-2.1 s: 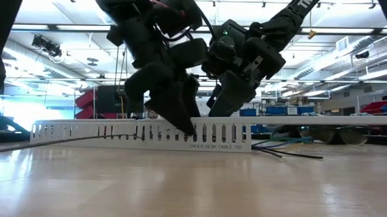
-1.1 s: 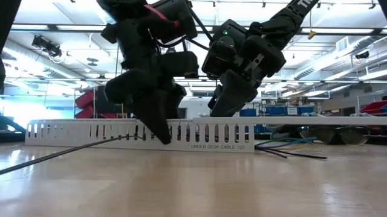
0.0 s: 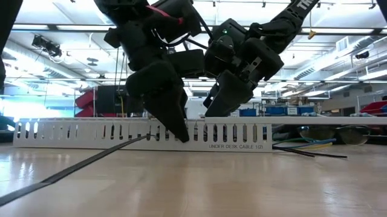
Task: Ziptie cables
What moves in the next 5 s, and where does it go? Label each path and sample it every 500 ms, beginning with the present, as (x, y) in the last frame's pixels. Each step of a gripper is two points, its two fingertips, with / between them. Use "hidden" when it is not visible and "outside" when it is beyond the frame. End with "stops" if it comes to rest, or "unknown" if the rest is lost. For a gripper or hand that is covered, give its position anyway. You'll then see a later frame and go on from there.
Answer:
white slotted cable duct: (146, 134) (141, 132) (137, 134) (141, 134) (143, 134) (148, 133) (153, 133) (157, 134) (162, 135) (166, 135) (170, 135)
long black zip tie: (79, 166) (91, 168) (106, 167) (101, 171) (86, 165) (82, 163) (84, 165) (86, 167) (88, 169) stops
bundle of coloured cables: (236, 141) (232, 140) (231, 141) (232, 141) (233, 141) (239, 141) (246, 141) (250, 141) (254, 142) (256, 142) (258, 142)
robot's left gripper: (192, 137)/(190, 139) (189, 137)/(187, 139) (187, 138)/(187, 139) (189, 138)/(182, 141) (175, 142)/(165, 149) (176, 143)/(171, 145) (185, 140)/(181, 142) (189, 139)/(186, 140) (188, 131)/(176, 131) (163, 139)/(148, 145) (161, 144)/(150, 149)
robot's right gripper: (209, 121)/(209, 121) (218, 106)/(218, 106) (232, 122)/(232, 122) (234, 123)/(234, 123) (235, 125)/(235, 125) (236, 124)/(236, 124) (229, 120)/(229, 120) (224, 128)/(224, 128) (228, 131)/(228, 131) stops

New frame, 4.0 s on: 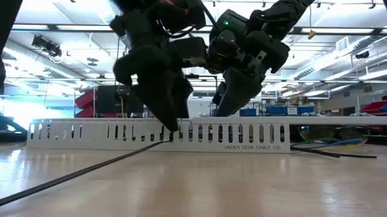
white slotted cable duct: (162, 135) (166, 135) (170, 135) (174, 134) (175, 135) (174, 135) (174, 135) (175, 135) (176, 135) (179, 135) (181, 135)
bundle of coloured cables: (254, 142) (256, 142) (258, 142) (261, 142) (264, 142) (264, 142) (264, 142) (264, 142) (267, 142) stops
robot's left gripper: (188, 131)/(176, 131) (163, 139)/(148, 145) (161, 144)/(150, 149) (166, 144)/(158, 147) (173, 143)/(162, 145) (186, 137)/(177, 138) (191, 134)/(185, 135) (193, 133)/(188, 133) (195, 132)/(190, 132) (195, 136)/(190, 137) (194, 137)/(188, 138)
robot's right gripper: (228, 131)/(228, 131) (230, 131)/(230, 131) (230, 132)/(230, 132) (228, 129)/(228, 129) (226, 128)/(226, 128) (227, 129)/(227, 129) (226, 129)/(226, 129) (224, 126)/(224, 126) (226, 128)/(226, 128) (226, 113)/(226, 113) (235, 119)/(235, 119)

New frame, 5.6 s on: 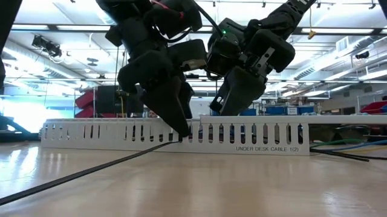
white slotted cable duct: (180, 135) (186, 136) (186, 136) (187, 136) (188, 136) (185, 136) (183, 136) (184, 136) (185, 136) (187, 136) (194, 136)
long black zip tie: (92, 169) (94, 169) (94, 169) (94, 168) (93, 167) (92, 166) (90, 165) (90, 163) (89, 161) (89, 162) (92, 163)
bundle of coloured cables: (268, 142) (273, 142) (273, 142) (274, 142) (275, 142) (273, 142) (270, 142) (269, 143) (269, 143) (270, 143) (277, 143)
robot's left gripper: (194, 137)/(188, 138) (200, 135)/(194, 136) (204, 133)/(197, 135) (204, 132)/(196, 134) (205, 131)/(198, 133) (204, 131)/(197, 133) (197, 134)/(188, 138) (191, 124)/(179, 128) (170, 137)/(155, 143) (171, 141)/(158, 147) (178, 139)/(167, 145)

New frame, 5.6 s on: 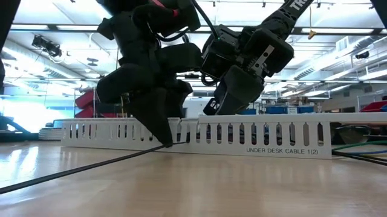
white slotted cable duct: (204, 136) (183, 135) (162, 134) (141, 134) (138, 134) (136, 134) (140, 134) (141, 134) (143, 134) (145, 134) (152, 134)
long black zip tie: (96, 165) (124, 169) (153, 172) (181, 176) (201, 176) (220, 176) (203, 176) (199, 176) (195, 176) (188, 176) (180, 176)
bundle of coloured cables: (285, 143) (270, 142) (255, 141) (239, 140) (238, 140) (237, 139) (241, 140) (241, 140) (242, 140) (244, 140) (249, 140)
long white duct cover: (298, 118) (294, 120) (291, 121) stops
robot's left gripper: (186, 136)/(175, 142) (189, 136)/(178, 141) (183, 135)/(174, 139) (160, 141)/(160, 145) (162, 142)/(165, 144) (162, 143)/(164, 145) (166, 136)/(161, 141) (158, 138)/(153, 145) (170, 136)/(167, 142) (171, 138)/(170, 144) (176, 137)/(174, 143)
robot's right gripper: (226, 125)/(226, 125) (221, 119)/(221, 119) (216, 82)/(215, 82) (223, 93)/(223, 93) (221, 107)/(221, 107) (224, 128)/(224, 128) (229, 131)/(229, 131) (230, 131)/(230, 131) (230, 131)/(230, 131) (230, 130)/(230, 130) (226, 124)/(226, 124)

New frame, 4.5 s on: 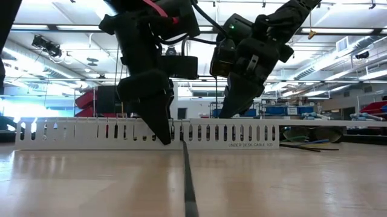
white slotted cable duct: (145, 134) (152, 134) (157, 132) (161, 131) (161, 132) (160, 134) (162, 134) (166, 134) stops
long black zip tie: (188, 176) (180, 176) (192, 176) (205, 175) (203, 176) (191, 176) (177, 176) (162, 175) (163, 175) (163, 175) (158, 175)
bundle of coloured cables: (244, 140) (249, 140) (252, 139) (256, 138) (256, 139) (255, 140) (257, 140) stops
robot's left gripper: (171, 138)/(170, 144) (176, 137)/(174, 143) (178, 137)/(176, 142) (181, 136)/(179, 141) (182, 135)/(181, 140) (182, 136)/(181, 140) (185, 135)/(182, 141) (195, 129)/(195, 133) (193, 129)/(193, 134) (194, 129)/(194, 133) (192, 129)/(190, 136)
robot's right gripper: (230, 130)/(230, 130) (226, 124)/(226, 124) (216, 131)/(216, 131) (213, 122)/(213, 122) (219, 122)/(219, 122) (210, 135)/(210, 135) stops

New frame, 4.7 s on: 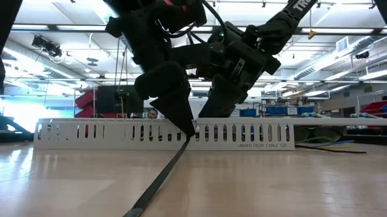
white slotted cable duct: (165, 134) (166, 134) (167, 134) (169, 134) (176, 134) (169, 134) (166, 134) (163, 134) (160, 134) (158, 134) (156, 134)
long black zip tie: (163, 175) (155, 175) (147, 175) (138, 176) (118, 176) (155, 176) (168, 176) (180, 176) (195, 176) (220, 176) (244, 176)
robot's left gripper: (195, 129)/(194, 134) (188, 126)/(186, 133) (170, 130)/(165, 137) (170, 135)/(164, 145) (171, 135)/(166, 144) (169, 135)/(167, 143) (168, 136)/(166, 144) (173, 135)/(172, 142) (176, 135)/(177, 141) (176, 138)/(178, 143) (175, 139)/(177, 144)
robot's right gripper: (210, 135)/(210, 135) (210, 135)/(210, 135) (210, 135)/(210, 135) (210, 135)/(210, 135) (208, 124)/(208, 124) (216, 110)/(216, 110) (221, 129)/(221, 129) (213, 132)/(213, 132) (208, 117)/(208, 117) (222, 124)/(222, 124) (210, 131)/(210, 131)

